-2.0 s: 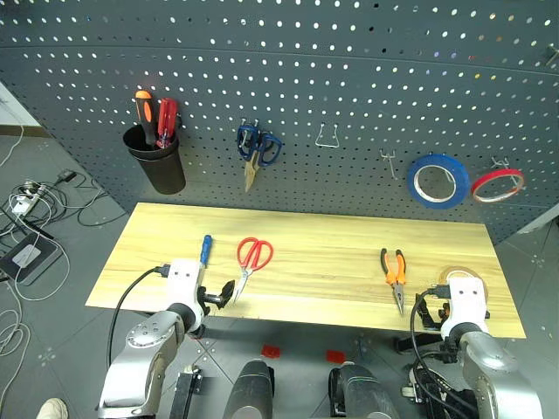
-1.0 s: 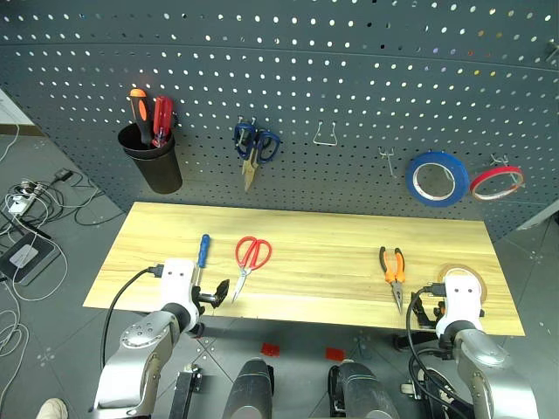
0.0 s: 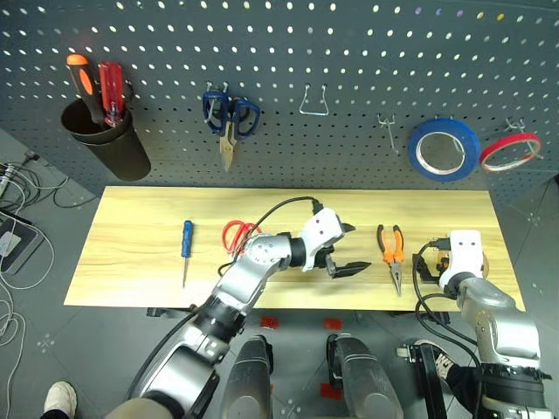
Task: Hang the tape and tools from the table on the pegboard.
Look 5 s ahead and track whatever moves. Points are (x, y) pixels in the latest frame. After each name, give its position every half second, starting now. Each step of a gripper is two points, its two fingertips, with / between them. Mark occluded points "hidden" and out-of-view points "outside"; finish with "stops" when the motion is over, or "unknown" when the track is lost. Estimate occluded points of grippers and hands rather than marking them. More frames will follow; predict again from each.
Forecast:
yellow tape roll: (463, 265) (463, 259) (464, 255) (450, 237) (427, 210) (409, 182) (394, 177) (379, 173) (385, 163) (390, 151) (383, 148)
orange-handled pliers: (392, 256) (391, 250) (390, 247) (390, 253) (388, 264) (391, 271) (392, 273) (394, 275) (394, 268) (395, 258) (381, 253)
red-handled scissors: (238, 247) (233, 244) (231, 242) (233, 247) (238, 257) (241, 260) (243, 262) (245, 263) (244, 257) (241, 248) (240, 248)
blue screwdriver: (186, 249) (180, 247) (176, 245) (181, 249) (189, 258) (194, 260) (197, 260) (199, 261) (196, 256) (191, 248) (189, 248)
left gripper: (355, 229)/(372, 264) (373, 224)/(386, 261) (382, 221)/(393, 260) (364, 216)/(379, 255) (330, 211)/(353, 247) (320, 209)/(344, 245) (315, 218)/(336, 254) (309, 228)/(327, 263) (304, 237)/(320, 274) (305, 241)/(320, 278) (300, 237)/(318, 272)
right gripper: (414, 256)/(463, 260) (423, 251)/(459, 255) (436, 250)/(455, 253) (423, 242)/(434, 242) (395, 229)/(405, 224) (383, 217)/(399, 211) (381, 232)/(408, 228) (380, 247)/(417, 244) (381, 243)/(416, 242) (383, 237)/(409, 237) (368, 239)/(389, 232)

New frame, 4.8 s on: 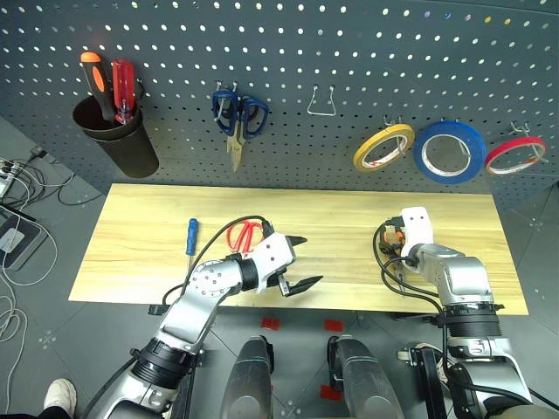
yellow tape roll: (384, 148) (381, 148) (391, 158) (397, 162) (401, 166) (401, 167) (403, 168) (397, 161) (401, 143) (406, 135) (409, 136)
orange-handled pliers: (394, 255) (363, 250) (327, 190) (338, 122) (347, 78) (346, 109) (345, 110) (342, 103) (342, 78) (343, 66) (343, 66)
red-handled scissors: (240, 247) (239, 249) (246, 254) (252, 254) (257, 253) (257, 253) (257, 253) (252, 250) (247, 239) (247, 229) (259, 222)
blue screwdriver: (190, 247) (188, 249) (196, 251) hidden hidden hidden (205, 250) (202, 246) (196, 237) (193, 233) (192, 233)
left gripper: (307, 240)/(323, 277) (289, 232)/(311, 265) (266, 212)/(299, 239) (266, 177)/(308, 195) (267, 148)/(317, 159) (273, 156)/(318, 170) (257, 197)/(299, 211) (216, 246)/(263, 255) (211, 246)/(255, 254) (226, 242)/(246, 246) (243, 237)/(249, 240)
right gripper: (384, 234)/(405, 232) (343, 246)/(365, 232) (307, 186)/(339, 168) (317, 112)/(357, 95) (325, 63)/(371, 47) (322, 109)/(368, 93) (313, 174)/(351, 150) (300, 255)/(322, 219) (296, 261)/(316, 226) (293, 255)/(315, 221) (298, 243)/(322, 210)

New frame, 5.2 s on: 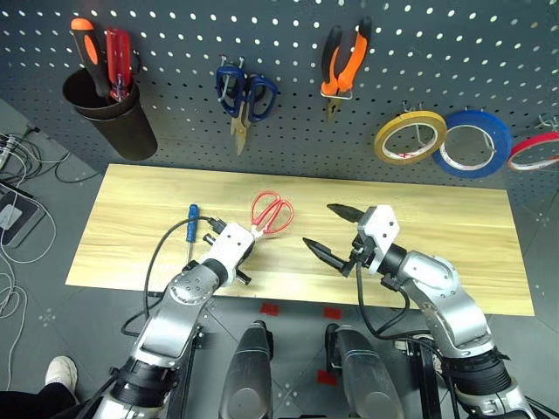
yellow tape roll: (411, 137) (395, 158) (389, 171) (388, 174) (388, 174) (390, 174) (391, 174) (401, 157) (405, 139) (403, 137) (408, 137)
orange-handled pliers: (342, 67) (339, 99) (336, 118) (336, 122) (336, 122) (336, 122) (333, 121) (340, 98) (341, 70) (341, 67) (348, 66)
red-handled scissors: (266, 220) (253, 187) (240, 144) (242, 149) (259, 155) (250, 168) (254, 155) (253, 134) (241, 113) (235, 111) (238, 107)
blue screwdriver: (191, 233) (198, 247) (202, 258) (204, 260) hidden hidden hidden (198, 245) (190, 236) (190, 234) (204, 232)
left gripper: (248, 234)/(253, 237) (227, 207)/(234, 209) (212, 170)/(220, 172) (217, 174)/(225, 176) (232, 179)/(240, 182) (228, 189)/(236, 191) (197, 209)/(234, 228) (147, 237)/(198, 242) (162, 233)/(211, 235) (185, 231)/(194, 233) (201, 230)/(209, 233)
right gripper: (302, 237)/(327, 205) (316, 208)/(348, 180) (319, 189)/(354, 162) (321, 190)/(355, 164) (324, 189)/(358, 164) (325, 189)/(360, 166) (321, 211)/(351, 180) (274, 242)/(299, 204) (271, 235)/(295, 200) (273, 236)/(297, 202) (292, 228)/(317, 196)

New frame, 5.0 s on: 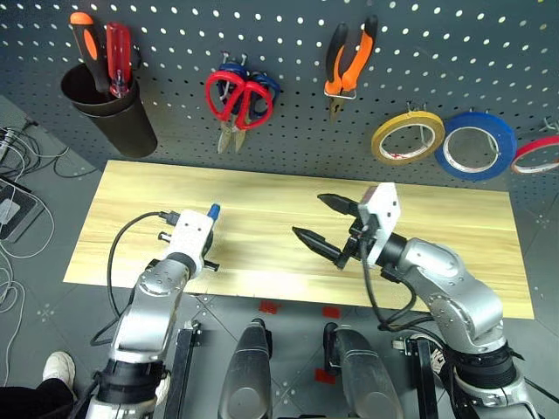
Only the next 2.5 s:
yellow tape roll: (408, 137) (407, 157) (405, 160) (411, 162) (406, 163) (404, 166)
orange-handled pliers: (348, 66) (348, 93) (350, 97) (354, 100) (353, 102) (352, 108)
red-handled scissors: (238, 107) (255, 126) (254, 128) (263, 129) (261, 130) (266, 135)
blue screwdriver: (204, 232) (193, 105) (159, 61) (130, 52) hidden (141, 112)
left gripper: (201, 230)/(209, 233) (186, 102)/(198, 105) (152, 62)/(164, 63) (126, 57)/(138, 57) (97, 67)/(173, 80) (131, 109)/(222, 121)
right gripper: (292, 228)/(317, 196) (283, 152)/(319, 127) (273, 143)/(310, 117) (268, 140)/(306, 114) (275, 151)/(313, 124) (318, 182)/(354, 155)

